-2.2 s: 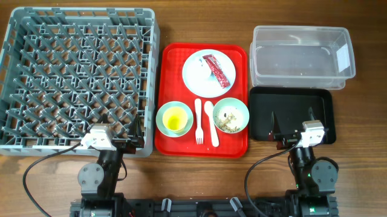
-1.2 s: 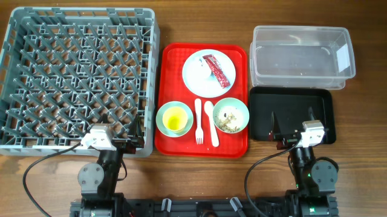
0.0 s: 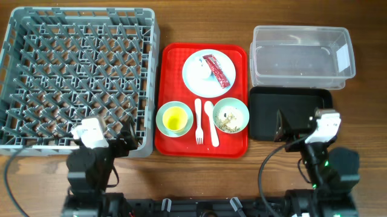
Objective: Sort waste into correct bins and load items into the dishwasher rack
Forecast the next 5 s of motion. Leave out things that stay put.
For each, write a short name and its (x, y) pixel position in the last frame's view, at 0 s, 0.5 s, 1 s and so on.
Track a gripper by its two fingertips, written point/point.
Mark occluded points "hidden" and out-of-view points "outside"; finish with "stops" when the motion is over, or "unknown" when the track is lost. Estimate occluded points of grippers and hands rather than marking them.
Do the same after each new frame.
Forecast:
red wrapper: (216, 71) (216, 71) (216, 71) (216, 71) (216, 71) (217, 72) (248, 39) (271, 42) (273, 61) stops
robot's right gripper: (279, 110)/(314, 108) (272, 94)/(306, 92) (241, 81)/(272, 71) (210, 52)/(239, 40) (210, 70)/(228, 63) (216, 82)/(225, 79) (230, 61)/(230, 61) (280, 35)/(290, 45) (221, 46)/(243, 47) (197, 72)/(211, 71) (207, 78)/(207, 78)

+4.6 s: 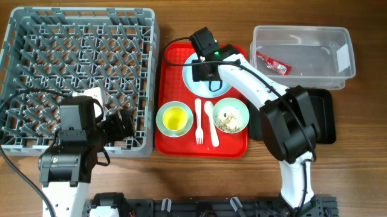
green bowl: (231, 115) (231, 115) (231, 115) (231, 115) (231, 115) (237, 112) (247, 106) (258, 101) (263, 98) (268, 95) (272, 92)
food scraps: (229, 121) (229, 121) (229, 121) (229, 121) (229, 121) (235, 117) (246, 112) (257, 106) (265, 111) (272, 117) (277, 120)
robot's right gripper: (198, 73)/(211, 72) (210, 79)/(210, 79) (276, 42)/(286, 47) (266, 68)/(285, 72) (216, 108)/(231, 104) (209, 116)/(214, 116) (215, 118)/(216, 118) (244, 91)/(244, 92) (271, 97)/(271, 97) (275, 95)/(275, 95) (278, 83)/(278, 83)

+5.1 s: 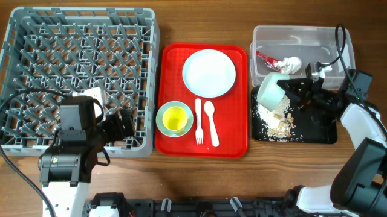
green bowl: (272, 91) (274, 87) (251, 99) (218, 59) (212, 77) stops
yellow cup: (175, 119) (175, 119) (175, 119) (175, 119) (175, 119) (175, 119) (175, 119) (178, 120) (180, 108) (181, 97) (180, 94)
robot's left gripper: (98, 122)/(131, 115) (98, 122)/(131, 115) (98, 122)/(131, 115) (98, 122)/(131, 115) (98, 122)/(131, 115) (98, 122)/(131, 115) (98, 122)/(131, 115) (102, 122)/(133, 115) (155, 87)/(171, 91) (173, 93)/(172, 107) (173, 90)/(171, 105)
robot's right gripper: (278, 83)/(278, 83) (277, 83)/(277, 83) (242, 100)/(242, 100) (204, 75)/(204, 75) (200, 87)/(201, 87) (190, 87)/(211, 75) (181, 117)/(193, 115) (196, 118)/(196, 118) (204, 96)/(204, 96) (193, 91)/(193, 91) (191, 90)/(191, 90)

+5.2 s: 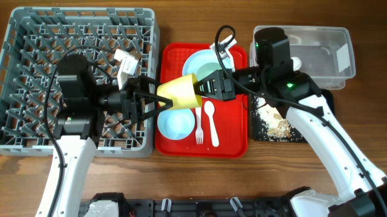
yellow cup: (180, 93) (180, 93) (178, 89) (175, 83) (164, 81) (104, 103) (94, 112) (96, 115) stops
light blue bowl: (176, 122) (176, 122) (176, 122) (176, 122) (176, 122) (176, 122) (176, 122) (176, 122) (177, 118) (178, 112) (180, 107)
robot's left gripper: (174, 91)/(172, 104) (185, 93)/(185, 104) (183, 90)/(184, 100) (182, 86)/(184, 93) (161, 82)/(169, 82) (82, 119)/(97, 109) (86, 119)/(100, 110) (80, 122)/(107, 105) (139, 96)/(170, 94) (185, 124)/(196, 126) (194, 122)/(194, 122)
robot's right gripper: (191, 90)/(191, 90) (191, 90)/(191, 90) (191, 90)/(191, 90) (190, 90)/(192, 90) (212, 74)/(218, 75) (246, 96)/(257, 97) (248, 98)/(259, 98) (248, 98)/(259, 98) (247, 101)/(264, 102) (261, 101)/(280, 107) (261, 102)/(280, 108)

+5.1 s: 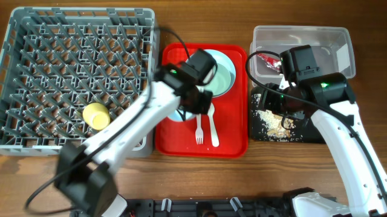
green bowl: (213, 79) (213, 79) (213, 79) (213, 79) (213, 79) (213, 79) (213, 79) (212, 80) hidden (131, 43) (125, 48)
light blue bowl: (180, 105) (143, 76) (128, 68) (117, 77) (110, 86) (107, 89) stops
robot's left gripper: (199, 107)/(199, 107) (135, 61)/(135, 61) (131, 61)/(131, 61) (118, 83)/(121, 79) (105, 105)/(123, 87) (119, 75)/(145, 69) (216, 61)/(239, 75) (212, 86)/(220, 91) (215, 78)/(215, 78) (153, 35)/(153, 35) (135, 41)/(135, 41)
robot's right gripper: (261, 103)/(280, 108) (261, 102)/(280, 108) (261, 102)/(280, 108) (261, 102)/(280, 108) (261, 102)/(280, 108) (266, 105)/(288, 112) (288, 102)/(313, 115) stops

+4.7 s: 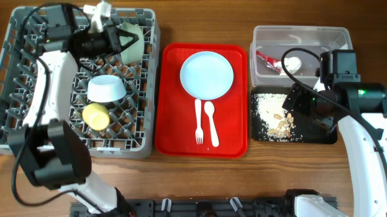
green bowl: (131, 43) (121, 52) (114, 57) stops
white plastic fork: (198, 122) (198, 122) (198, 122) (198, 122) (198, 122) (195, 122) (192, 123) (187, 119) (173, 101) (167, 103) (166, 104)
robot's left gripper: (138, 38)/(138, 38) (123, 43)/(124, 41) (98, 60)/(107, 45) (102, 75)/(124, 56) (169, 108)/(199, 99) (177, 128)/(202, 121) (186, 126)/(194, 124) (189, 127)/(190, 127) (188, 103)/(188, 103) (154, 81)/(161, 80) (164, 106)/(177, 105)

